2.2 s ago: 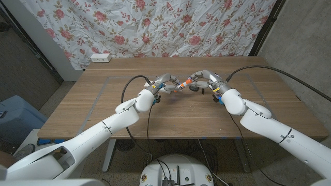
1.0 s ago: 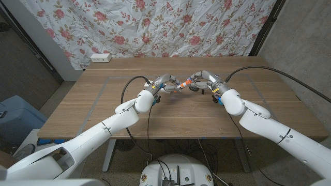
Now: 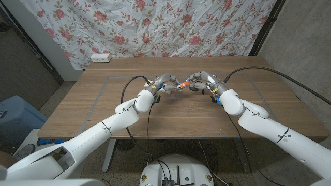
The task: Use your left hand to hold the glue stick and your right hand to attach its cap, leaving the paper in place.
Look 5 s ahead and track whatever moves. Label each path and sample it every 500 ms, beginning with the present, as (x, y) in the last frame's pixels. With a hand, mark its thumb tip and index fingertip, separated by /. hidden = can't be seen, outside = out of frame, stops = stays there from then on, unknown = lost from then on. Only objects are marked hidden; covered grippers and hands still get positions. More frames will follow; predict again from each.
right hand: (187, 85)/(187, 80) (186, 85)/(187, 80) (185, 86)/(186, 80) (185, 86)/(185, 81) (184, 87)/(185, 81) (183, 87)/(185, 80) (183, 88)/(184, 78) (183, 87)/(185, 77) (185, 83)/(187, 74) (186, 80)/(189, 72) (189, 77)/(190, 71)

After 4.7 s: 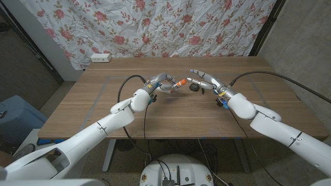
right hand: (187, 79)/(190, 71) (190, 76)/(191, 71) (189, 78)/(190, 73) (189, 81)/(189, 75) (188, 82)/(188, 77) (187, 82)/(187, 78) (186, 83)/(186, 78) (186, 83)/(185, 79) (185, 84)/(185, 79) stops

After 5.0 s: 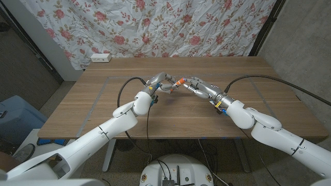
right hand: (183, 85)/(184, 79) (183, 84)/(184, 79) (183, 84)/(183, 79) (182, 84)/(183, 79) (183, 84)/(184, 79) (183, 84)/(184, 80) (185, 83)/(185, 80) (186, 81)/(186, 79) (190, 77)/(190, 76) (195, 72)/(195, 73) (200, 69)/(198, 71)

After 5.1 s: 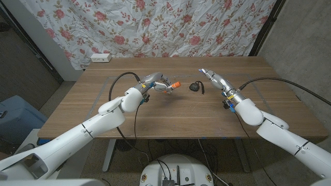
glue stick: (171, 88) (168, 89) (166, 90) (165, 92) (163, 95) (161, 98) (160, 100) (159, 102) stops
orange cap: (177, 85) (175, 86) (173, 89) (172, 91) (170, 95) (168, 98) (167, 100) (167, 103) stops
left hand: (169, 88)/(171, 87) (166, 89)/(169, 88) (164, 90)/(167, 90) (163, 93)/(165, 92) (161, 96)/(164, 94) (159, 99)/(162, 97) (158, 101)/(161, 98) (158, 103)/(160, 100) (158, 105)/(160, 101) stops
right hand: (202, 69)/(199, 70) (207, 65)/(202, 67) (213, 62)/(207, 65) (219, 61)/(212, 65) (224, 62)/(216, 67) (228, 64)/(221, 68) (230, 66)/(223, 71) (231, 68)/(223, 72) stops

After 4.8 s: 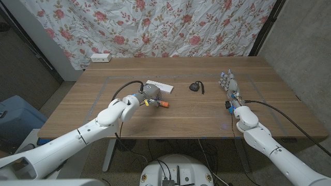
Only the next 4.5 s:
glue stick: (158, 102) (157, 102) (157, 101) (157, 101) (157, 103) (157, 105) (156, 107) (155, 110) (155, 112) (154, 116)
orange cap: (165, 104) (165, 103) (165, 101) (165, 102) (165, 103) (165, 105) (164, 108) (163, 111) (163, 113) (162, 117)
left hand: (157, 106)/(160, 100) (157, 106)/(159, 100) (156, 107)/(158, 98) (156, 107)/(158, 98) (157, 108)/(157, 97) (157, 105)/(156, 92) (157, 99)/(155, 87) (157, 91)/(153, 83) (155, 84)/(149, 79) (151, 78)/(146, 74)

